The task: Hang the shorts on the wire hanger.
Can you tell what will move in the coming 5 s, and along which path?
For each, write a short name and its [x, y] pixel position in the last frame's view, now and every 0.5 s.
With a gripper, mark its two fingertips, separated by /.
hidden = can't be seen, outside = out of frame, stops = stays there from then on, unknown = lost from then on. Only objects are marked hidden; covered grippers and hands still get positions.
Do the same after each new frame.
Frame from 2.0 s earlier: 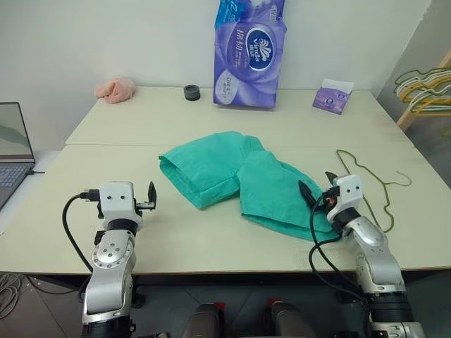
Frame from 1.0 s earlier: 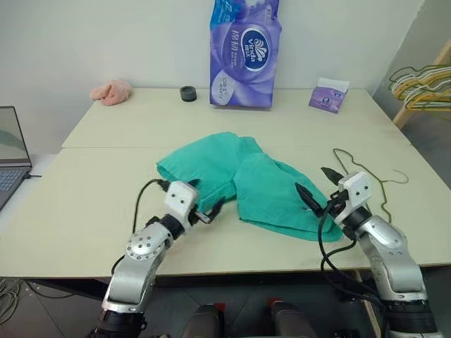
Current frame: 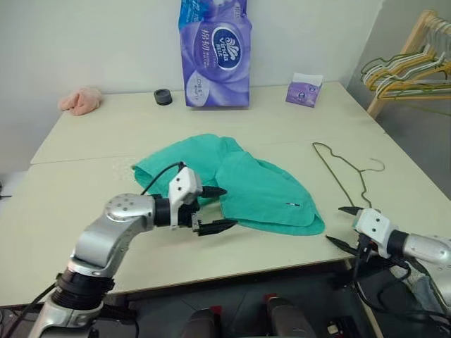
green shorts: [228, 185] [219, 178] [209, 169] [209, 171] [208, 172] [206, 173] [205, 173] [203, 173] [198, 170] [189, 163] [190, 159]
left gripper: [228, 192]/[238, 222] [214, 186]/[224, 217] [203, 184]/[214, 215] [228, 188]/[236, 220] [241, 190]/[248, 222] [244, 192]/[250, 227] [245, 205]/[246, 214] [238, 209]/[239, 212] [211, 201]/[212, 204] [182, 178]/[182, 182] [180, 170]/[180, 173]
right gripper: [325, 236]/[338, 208] [292, 221]/[297, 202] [256, 208]/[255, 201] [255, 209]/[254, 203] [254, 210]/[252, 204] [253, 210]/[251, 204] [252, 210]/[251, 204] [249, 220]/[251, 207] [252, 232]/[256, 195] [229, 203]/[238, 174] [224, 179]/[230, 161]

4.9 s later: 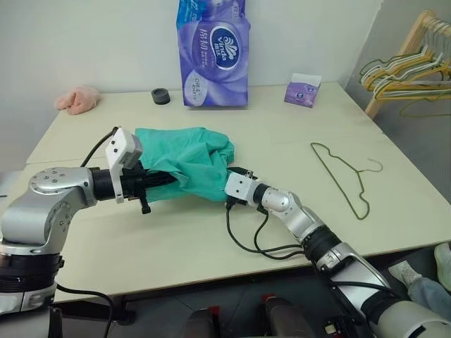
green shorts: [186, 162] [204, 149] [225, 170] [240, 173] [221, 54] [221, 118] [220, 195] [223, 191] [221, 191] [217, 197] [213, 201]
green wire hanger: [347, 177] [347, 176] [335, 171] [344, 174] [337, 166] [331, 165] [341, 174] [350, 178] stops
left gripper: [175, 175]/[176, 179] [196, 149]/[196, 152] [190, 169]/[191, 176] [200, 156]/[200, 160] outside [172, 187]/[172, 190] [173, 245]/[173, 249] [176, 219]/[176, 223] [173, 217]/[173, 220] [159, 224]/[159, 228] [150, 222]/[150, 226]
right gripper: [216, 189]/[223, 169] [258, 139]/[261, 130] [293, 173]/[294, 167] [290, 174]/[291, 170] outside [265, 197]/[264, 194] [272, 221]/[271, 218] [276, 211]/[276, 207] [276, 221]/[277, 214] [277, 228]/[275, 215] [279, 229]/[272, 213]

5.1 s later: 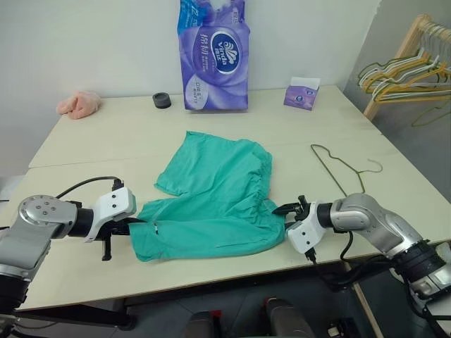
green shorts: [213, 202] [218, 200] [228, 196] [228, 125] [212, 86] [213, 195] [215, 220] [221, 222] [219, 223] [214, 224] [210, 225]
green wire hanger: [348, 178] [348, 178] [350, 177] [351, 174] [344, 171] [341, 172] [349, 175] [352, 176] [352, 176] [345, 174] [337, 171]
left gripper: [149, 222]/[149, 225] [157, 215]/[157, 218] [173, 201]/[173, 205] [170, 98]/[170, 103] outside [153, 231]/[153, 235] [154, 265]/[154, 269] [167, 241]/[167, 268] [182, 172]/[192, 204] [220, 162]/[228, 194] [233, 160]/[238, 193]
right gripper: [279, 230]/[271, 213] [282, 216]/[281, 212] [300, 206]/[300, 202] [297, 96]/[298, 92] [295, 89]/[296, 84] [284, 206]/[282, 201] [295, 236]/[292, 229] [316, 250]/[305, 216] [324, 183]/[341, 156] [350, 179]/[372, 166] [348, 175]/[363, 169]

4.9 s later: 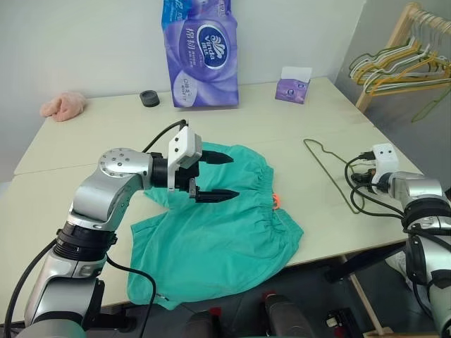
green wire hanger: [341, 173] [312, 163] [282, 153] [254, 144] [247, 148] [246, 151] [250, 157] [252, 165] [253, 171] [291, 180] [328, 199]
left gripper: [234, 161]/[240, 194] [224, 159]/[231, 187] [215, 157]/[223, 181] [211, 165]/[218, 185] [215, 185]/[217, 190] [216, 188]/[216, 191] [214, 186]/[214, 189] [212, 185]/[212, 190] [212, 174]/[216, 187] [195, 165]/[202, 181] [189, 163]/[198, 185]
right gripper: [352, 177]/[368, 171] [325, 162]/[335, 158] [298, 148]/[302, 144] [273, 134]/[273, 132] [265, 137]/[265, 135] [261, 153]/[263, 136] [282, 177]/[290, 149] [280, 193]/[285, 171] [279, 198]/[281, 189] [304, 212]/[305, 210] [332, 238]/[333, 235]

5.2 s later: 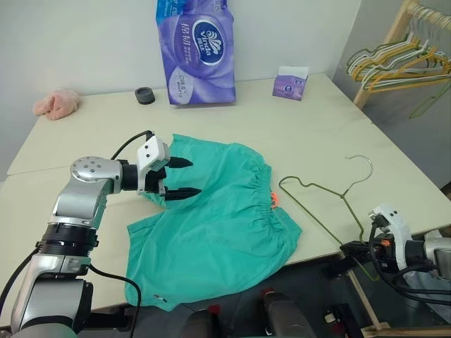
green shorts: [208, 225] [209, 225] [210, 225] [209, 225] [202, 225] [205, 225] [204, 224] [203, 219] [204, 214] [197, 221] [195, 224]
green wire hanger: [336, 209] [337, 208] [337, 207] [323, 204] [292, 209] [296, 199] [280, 187] [271, 163] [270, 157] [252, 170] [245, 175]
left gripper: [194, 164]/[202, 190] [194, 170]/[201, 197] [193, 178]/[198, 206] [192, 177]/[198, 205] [181, 160]/[192, 186] [181, 160]/[192, 185] [182, 157]/[193, 182] [179, 145]/[193, 169] [183, 125]/[196, 152] [200, 130]/[205, 166] [206, 154]/[208, 182]
right gripper: [340, 249]/[340, 246] [339, 248]/[340, 245] [339, 247]/[340, 244] [326, 245]/[327, 242] [302, 249]/[303, 246] [307, 236]/[308, 233] [286, 225]/[287, 222] [268, 199]/[269, 197] [272, 193]/[273, 191] [268, 199]/[269, 196] [267, 198]/[268, 196]

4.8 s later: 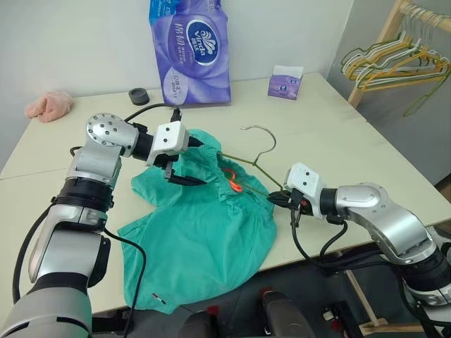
green shorts: [195, 224] [195, 224] [196, 224] [194, 225] [195, 222] [195, 222] [204, 223] [219, 223] [224, 224] stops
green wire hanger: [246, 174] [244, 177] [246, 179] [239, 154] [239, 145] [240, 144] [238, 144] [235, 145] [229, 155] [220, 153] [220, 151]
left gripper: [204, 144]/[207, 183] [208, 170]/[210, 180] [210, 185]/[211, 188] [207, 175]/[207, 178] [209, 173]/[209, 175] [209, 173]/[209, 175] [204, 177]/[204, 180] [196, 184]/[196, 187] [189, 186]/[189, 189] [183, 179]/[183, 181] [183, 178]/[183, 181]
right gripper: [266, 199]/[267, 196] [268, 198]/[268, 195] [271, 205]/[272, 192] [284, 221]/[295, 198] [263, 228]/[278, 208] [253, 227]/[269, 211] [265, 216]/[274, 207] [284, 203]/[287, 199] [288, 201]/[290, 198] [287, 200]/[288, 198] [288, 197]/[289, 194]

